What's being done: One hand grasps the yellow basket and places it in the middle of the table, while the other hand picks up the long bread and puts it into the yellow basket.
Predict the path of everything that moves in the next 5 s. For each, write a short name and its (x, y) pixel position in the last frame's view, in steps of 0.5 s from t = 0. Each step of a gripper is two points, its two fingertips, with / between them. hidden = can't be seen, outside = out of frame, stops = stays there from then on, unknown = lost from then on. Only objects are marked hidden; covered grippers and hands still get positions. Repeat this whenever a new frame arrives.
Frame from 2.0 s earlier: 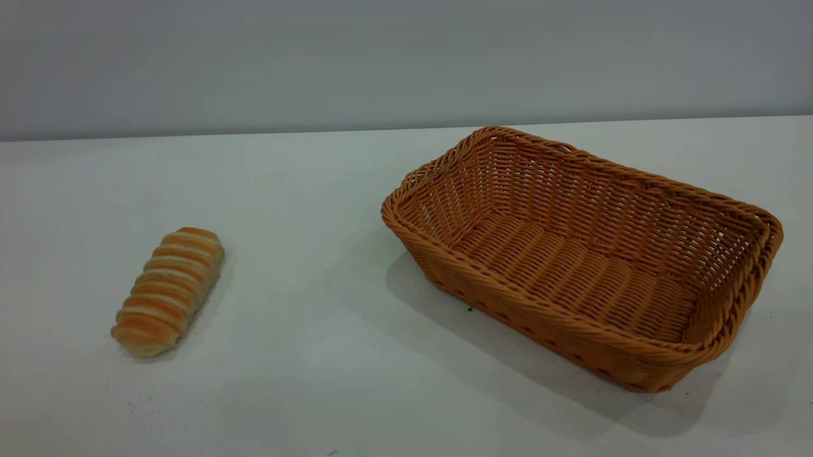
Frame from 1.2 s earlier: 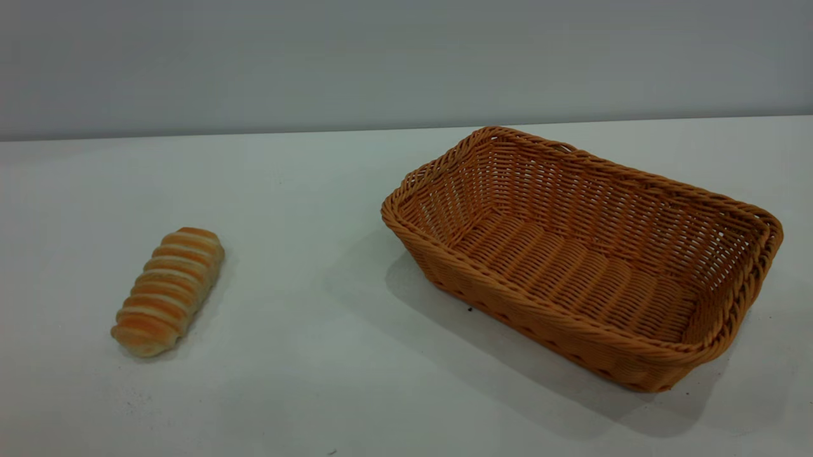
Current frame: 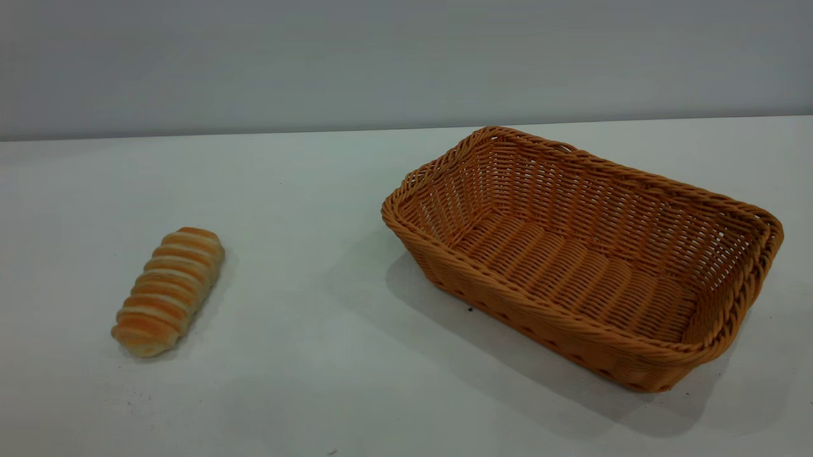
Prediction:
yellow-brown wicker basket: (582, 259) (582, 259) (582, 259) (582, 259) (582, 259) (582, 259) (561, 270) (485, 281) (428, 281) (419, 278) (419, 278)
robot's left gripper: outside outside outside outside outside outside outside outside outside outside outside/(24, 198)
robot's right gripper: outside outside outside (765, 266)/outside (699, 272)/(763, 281) (712, 285)/(774, 296) (721, 307)/(737, 310) (654, 259)/(659, 259) (567, 253)/(572, 254) (538, 257)/(588, 258) (583, 222)/(637, 203)

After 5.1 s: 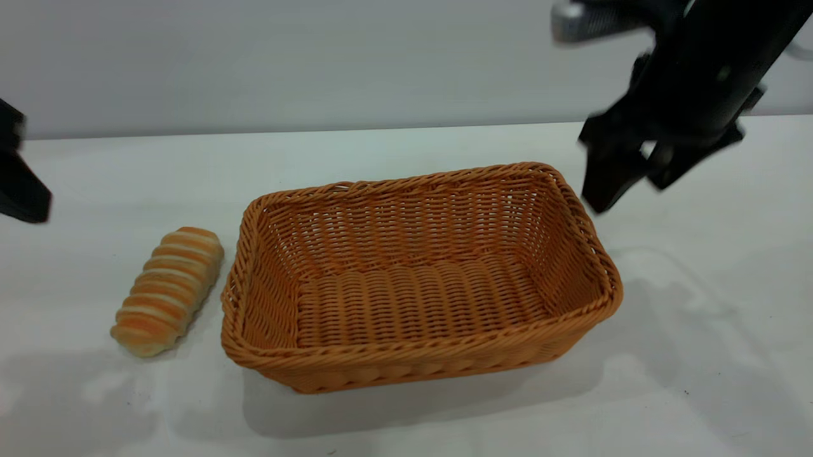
long striped bread: (168, 292) (168, 292) (168, 292) (168, 292) (168, 292) (199, 158) (275, 188) (351, 268) (365, 286) stops
robot's left gripper: outside/(40, 208) (35, 247)/(98, 242) (90, 261)/(145, 259) (120, 297)/(170, 294) (147, 295)/(153, 294) (152, 145)/(159, 144) (322, 178)/(328, 180) (334, 212)/(366, 220) (300, 179)/(352, 201) (146, 5)/(207, 33) outside/(12, 153)
robot's right gripper: (594, 201)/(647, 182) (681, 51)/(742, 31) outside outside outside outside outside outside outside outside outside

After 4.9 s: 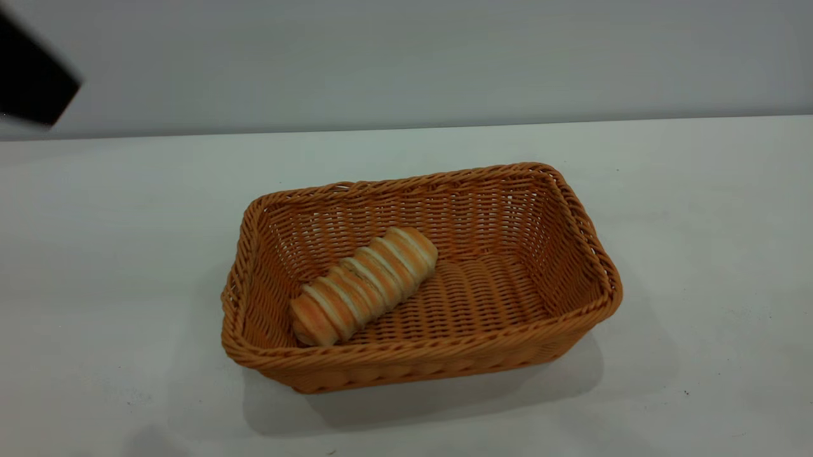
robot's left gripper: outside/(48, 105) outside outside outside outside outside outside outside outside stops

